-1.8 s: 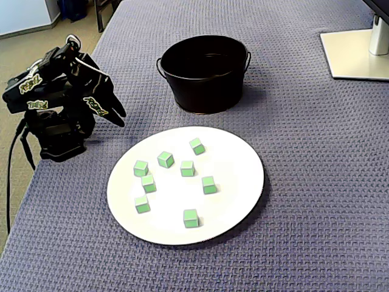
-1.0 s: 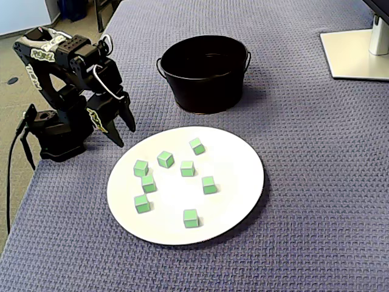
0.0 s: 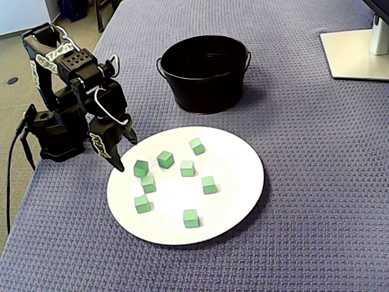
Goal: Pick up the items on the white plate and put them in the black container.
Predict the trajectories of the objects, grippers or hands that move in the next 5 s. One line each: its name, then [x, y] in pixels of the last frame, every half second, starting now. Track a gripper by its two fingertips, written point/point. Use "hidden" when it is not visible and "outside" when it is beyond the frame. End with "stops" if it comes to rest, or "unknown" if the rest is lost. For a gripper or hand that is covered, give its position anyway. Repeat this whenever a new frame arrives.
green cube: [141, 169] [141, 169] [141, 169] [141, 165] [140, 121] hidden [193, 61] [200, 73] [204, 82] stops
gripper: [124, 173]/[137, 158] [136, 182]/[149, 166] [139, 189]/[150, 175] [141, 188]/[142, 187] [128, 160]/[130, 159] [158, 26]/[159, 24] [198, 34]/[198, 32] [205, 81]/[206, 76] [186, 36]/[188, 24] [161, 119]/[176, 106] [158, 166]/[175, 155]

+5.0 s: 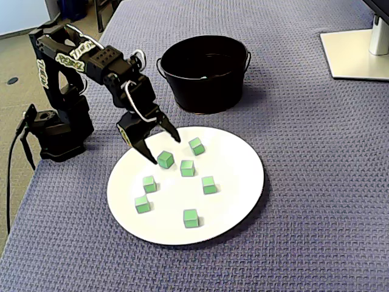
green cube: [165, 159] [165, 159] [161, 162] [160, 141] hidden [194, 48] hidden hidden hidden hidden hidden
gripper: [158, 166]/[175, 155] [158, 174]/[173, 164] [160, 175]/[163, 174] [160, 161]/[162, 160] [160, 23]/[161, 21] [200, 8]/[200, 7] [205, 62]/[204, 60] [212, 43]/[212, 32] [211, 102]/[211, 96] [190, 138]/[190, 130] [198, 147]/[198, 135]

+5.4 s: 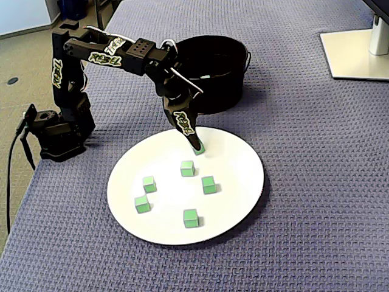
green cube: [197, 146] [197, 146] [198, 149] [202, 122] [205, 63] hidden [208, 75] hidden hidden hidden hidden
gripper: [203, 152]/[204, 139] [205, 157]/[205, 147] [202, 163]/[203, 156] [202, 162]/[203, 160] [207, 38]/[208, 36] outside [214, 42]/[213, 40] [215, 46]/[212, 37] [185, 76]/[206, 44] [119, 144]/[161, 125] [122, 171]/[157, 166]

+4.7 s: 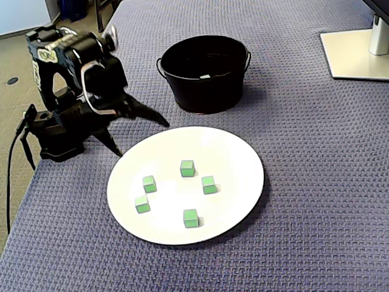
gripper: [121, 156]/[161, 144] [122, 175]/[153, 170] [126, 189]/[147, 187] [134, 192]/[147, 191] [138, 192]/[140, 192] [134, 139]/[137, 138] outside [196, 42]/[196, 41] [197, 59]/[195, 46] [186, 38]/[196, 13] [140, 114]/[148, 104]

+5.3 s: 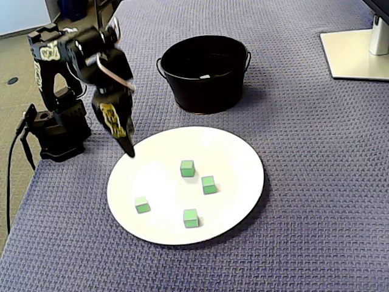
green cube: [142, 204] [142, 204] [142, 204] [142, 204] [143, 204] [150, 199] [169, 94] hidden hidden hidden hidden
gripper: [137, 157]/[142, 143] [134, 205]/[140, 185] [145, 214]/[152, 192] [148, 216]/[153, 195] [149, 217]/[151, 209] [149, 220]/[150, 218] [167, 130]/[170, 127] outside [208, 30]/[207, 29] [201, 72]/[200, 68] [178, 54]/[180, 45]

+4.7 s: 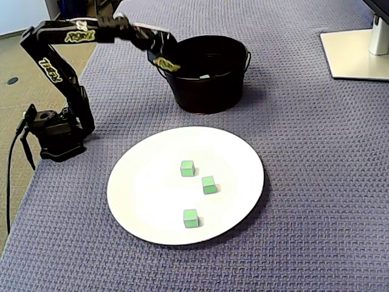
green cube: [187, 169] [187, 169] [187, 169] [187, 169] [187, 169] [187, 169] [187, 171] [184, 174] hidden hidden [206, 11]
gripper: [200, 72]/[200, 61] [152, 72]/[156, 64] [166, 141]/[181, 122] [178, 161]/[194, 141] [185, 180]/[200, 159] [188, 187]/[202, 168] [188, 189]/[192, 182] [184, 185]/[185, 183] [193, 51]/[195, 49] outside [216, 33]/[215, 32]

